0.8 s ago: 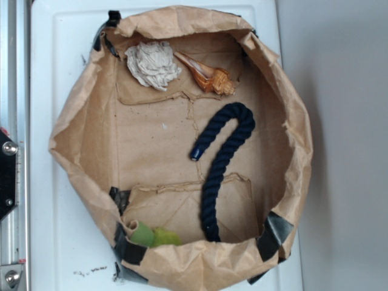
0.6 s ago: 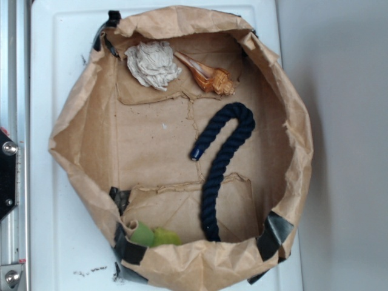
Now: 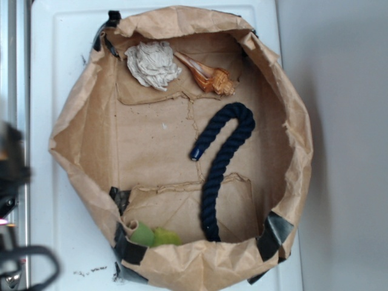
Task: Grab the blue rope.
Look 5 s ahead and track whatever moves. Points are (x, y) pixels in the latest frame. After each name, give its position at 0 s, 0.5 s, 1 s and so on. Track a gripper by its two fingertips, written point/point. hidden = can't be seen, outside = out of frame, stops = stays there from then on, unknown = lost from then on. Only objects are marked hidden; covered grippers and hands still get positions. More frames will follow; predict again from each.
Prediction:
black robot gripper: outside outside (169, 112)/(203, 173) (167, 112)/(207, 169) (166, 114)/(210, 165) (167, 119)/(214, 161) (179, 124)/(226, 165) (178, 124)/(223, 164) (178, 124)/(222, 164) (181, 127)/(226, 166) (200, 141)/(246, 178)

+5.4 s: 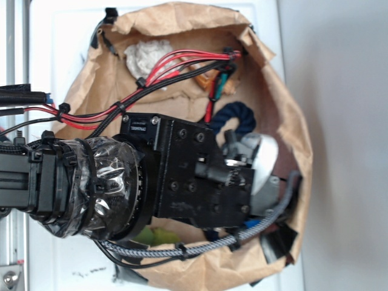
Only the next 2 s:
dark blue rope: (222, 156) (222, 156) (233, 144) (215, 152) (197, 160)
black robot gripper: (215, 153)/(262, 187) (201, 154)/(247, 182) (219, 152)/(236, 164) (199, 156)/(214, 169) (180, 161)/(192, 175)

